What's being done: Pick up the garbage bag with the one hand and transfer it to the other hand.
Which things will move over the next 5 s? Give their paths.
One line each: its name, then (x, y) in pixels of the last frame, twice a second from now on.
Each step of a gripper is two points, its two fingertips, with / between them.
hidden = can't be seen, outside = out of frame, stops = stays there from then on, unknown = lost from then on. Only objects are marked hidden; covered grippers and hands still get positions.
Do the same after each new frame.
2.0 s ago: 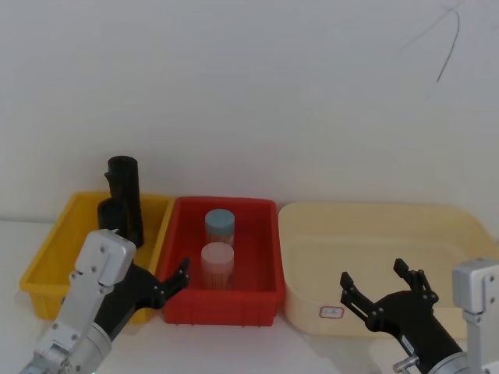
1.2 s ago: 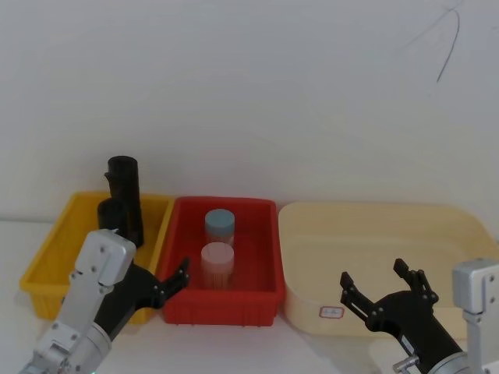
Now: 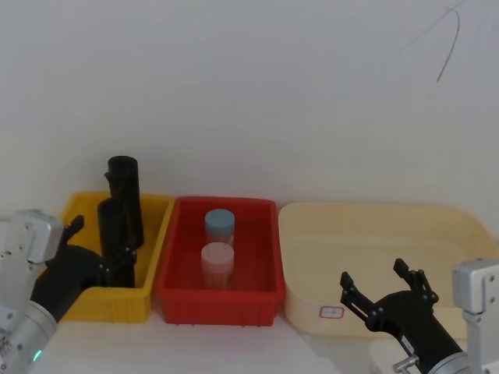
black garbage bag roll: (116, 245) (116, 245) (116, 245) (117, 245) (122, 231) (154, 207) (193, 181) (235, 174) (281, 195) (300, 208) (299, 214)
robot's left gripper: (86, 218)/(136, 239) (79, 210)/(129, 228) (86, 207)/(134, 223) (108, 206)/(138, 216) (118, 191)/(138, 198) (133, 143)/(153, 152) (181, 119)/(199, 131) (244, 127)/(261, 140) (294, 148)/(310, 160) (299, 160)/(315, 171) (296, 164)/(311, 174)

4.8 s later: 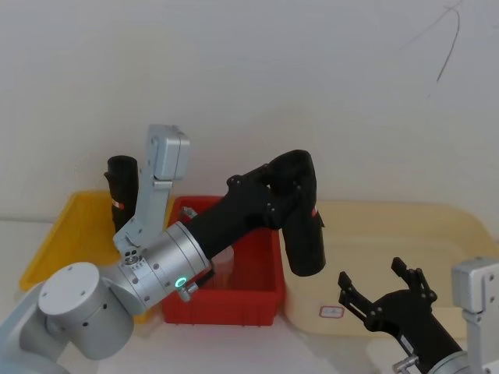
black garbage bag roll: (299, 213) (299, 215) (299, 216) (299, 216) (299, 216) (297, 216) (299, 214) (313, 205) (350, 193) (369, 233) (362, 262)
robot's left gripper: (297, 163)/(312, 173) (295, 165)/(311, 175) (295, 166)/(310, 176) (295, 166)/(310, 176) (295, 166)/(310, 176) (295, 166)/(310, 176) (295, 166)/(310, 176) (288, 161)/(320, 181) (283, 159)/(324, 184) stops
robot's right gripper: (339, 276)/(390, 261) (315, 280)/(364, 256) (293, 275)/(341, 244) (282, 266)/(328, 234) (271, 260)/(317, 229) (272, 251)/(303, 230) (276, 245)/(301, 230) (286, 237)/(312, 223) (325, 221)/(351, 211) (354, 219)/(386, 210) (355, 214)/(402, 203)

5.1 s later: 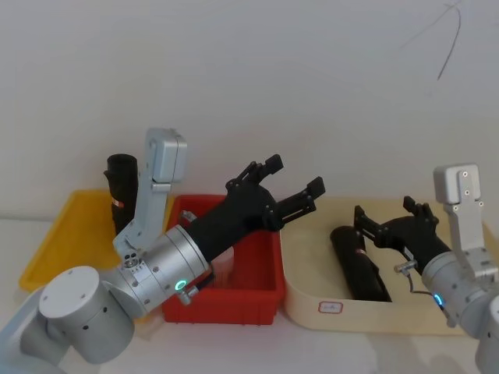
toothpick jar with pink lid: (218, 266) (218, 266) (218, 266) (218, 266) (218, 266) (218, 266) (218, 266) (226, 246) (244, 210) (303, 184) (319, 229)
robot's left gripper: (283, 159)/(324, 184) (262, 154)/(304, 177) (201, 139)/(247, 159) (137, 120)/(187, 138) (110, 112)/(163, 130) (102, 110)/(156, 127) stops
robot's right gripper: (355, 210)/(402, 199) (334, 203)/(380, 189) (276, 227)/(320, 207) (232, 246)/(273, 221) (208, 253)/(247, 227) (198, 261)/(236, 233) (196, 263)/(229, 238) (205, 248)/(230, 231) (223, 199)/(250, 182) (283, 170)/(312, 157) (301, 215)/(330, 201)

